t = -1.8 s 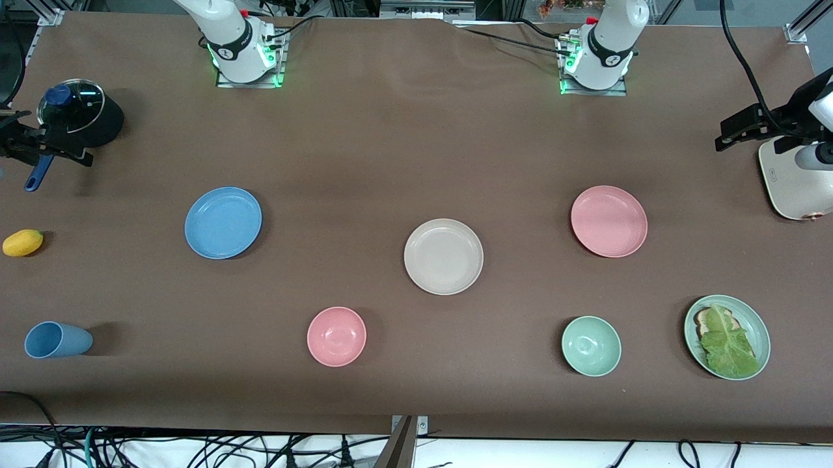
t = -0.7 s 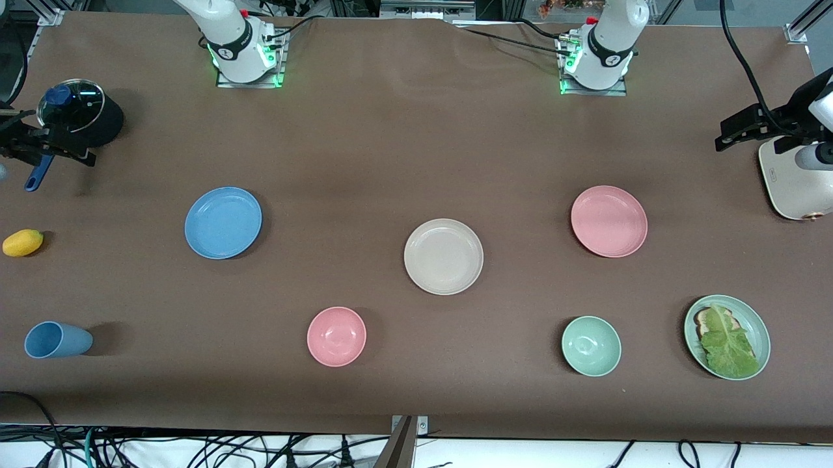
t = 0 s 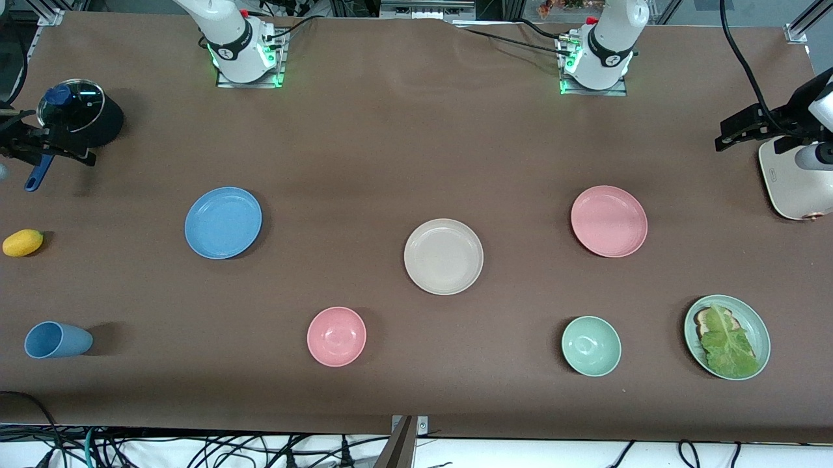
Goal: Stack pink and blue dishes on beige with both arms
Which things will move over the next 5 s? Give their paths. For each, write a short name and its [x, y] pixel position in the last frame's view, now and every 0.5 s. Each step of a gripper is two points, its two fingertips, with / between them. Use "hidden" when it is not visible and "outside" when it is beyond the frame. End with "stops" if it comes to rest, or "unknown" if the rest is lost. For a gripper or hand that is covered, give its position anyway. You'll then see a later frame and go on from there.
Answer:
robot's left gripper: [719, 145]/[773, 148] [715, 156]/[768, 158] [695, 176]/[745, 178] [657, 205]/[702, 209] [652, 223]/[693, 224] [658, 237]/[694, 239] [654, 238]/[687, 241] [651, 234]/[681, 239] [644, 232]/[673, 239] [633, 230]/[662, 238] [627, 226]/[655, 233]

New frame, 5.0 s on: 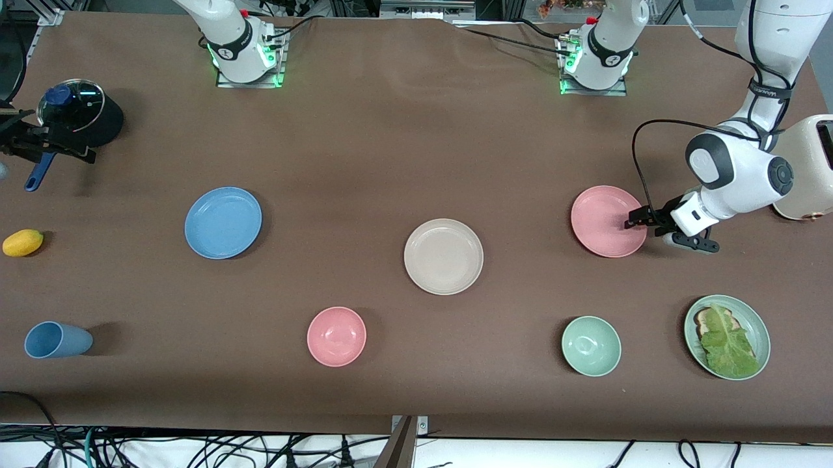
pink plate: [609, 221] [606, 223] [604, 225] [600, 227] [568, 233] [536, 240] [487, 237] [458, 242] [444, 248] stops
robot's left gripper: [627, 226]/[655, 233] [630, 228]/[644, 231] [636, 230]/[637, 230] [637, 232]/[638, 233] [623, 238]/[625, 239] [578, 242]/[579, 242] [524, 232]/[525, 232] [493, 233]/[495, 233] [479, 239]/[481, 239] [476, 245]/[484, 243] [472, 249]/[496, 244]
robot's right gripper: [42, 158]/[91, 159] [42, 158]/[91, 159] [42, 158]/[91, 159] [41, 158]/[91, 159] [41, 158]/[91, 158] [41, 157]/[91, 158] [41, 157]/[91, 158] [41, 157]/[90, 158] [41, 157]/[90, 158] [42, 157]/[91, 158] [74, 175]/[117, 177]

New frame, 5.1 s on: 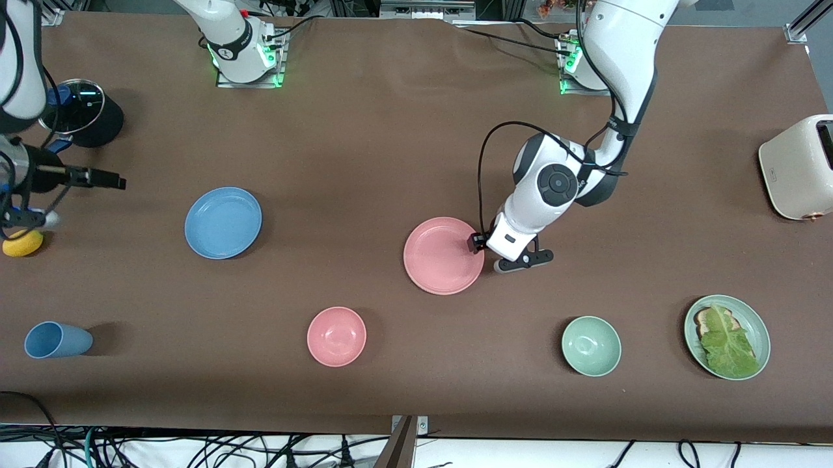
blue plate: [223, 222] [223, 222] [223, 222] [223, 222] [223, 224] [237, 229] [287, 232] [357, 241] [416, 253] [433, 256] [437, 255]
robot's left gripper: [475, 249]/[500, 245] [513, 255]/[545, 253] [569, 265]/[605, 271] [624, 268]/[662, 278] [667, 258]/[706, 269] [677, 241]/[718, 253] [697, 214]/[741, 221] [715, 179]/[762, 183] [724, 147]/[770, 152] [710, 130]/[755, 135] [687, 129]/[738, 128]
robot's right gripper: [81, 182]/[123, 185] [127, 209]/[160, 214] [164, 211]/[192, 215] [179, 217]/[198, 219] [189, 220]/[191, 221] [189, 224]/[190, 224] [227, 232]/[228, 232] [318, 235]/[319, 235] [388, 244]/[389, 245] [400, 247]/[401, 248] [397, 248]/[402, 248]

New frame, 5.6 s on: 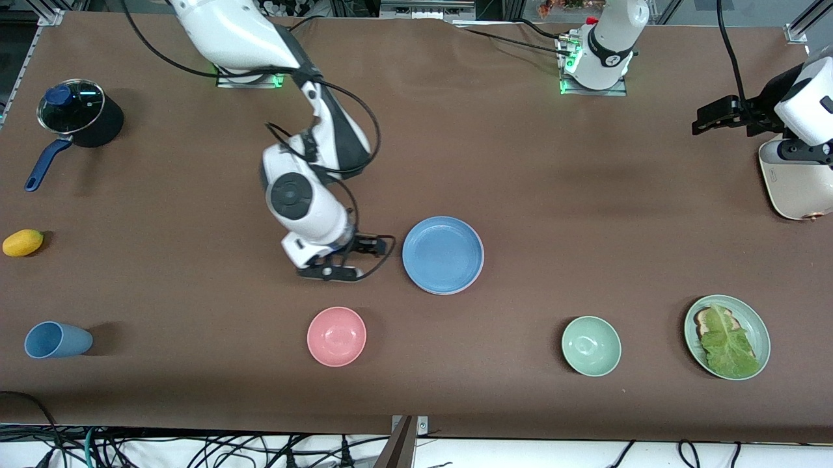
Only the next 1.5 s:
robot's right gripper: [341, 251]/[376, 254] [226, 231]/[268, 236] [110, 187]/[156, 197] [79, 164]/[127, 170]

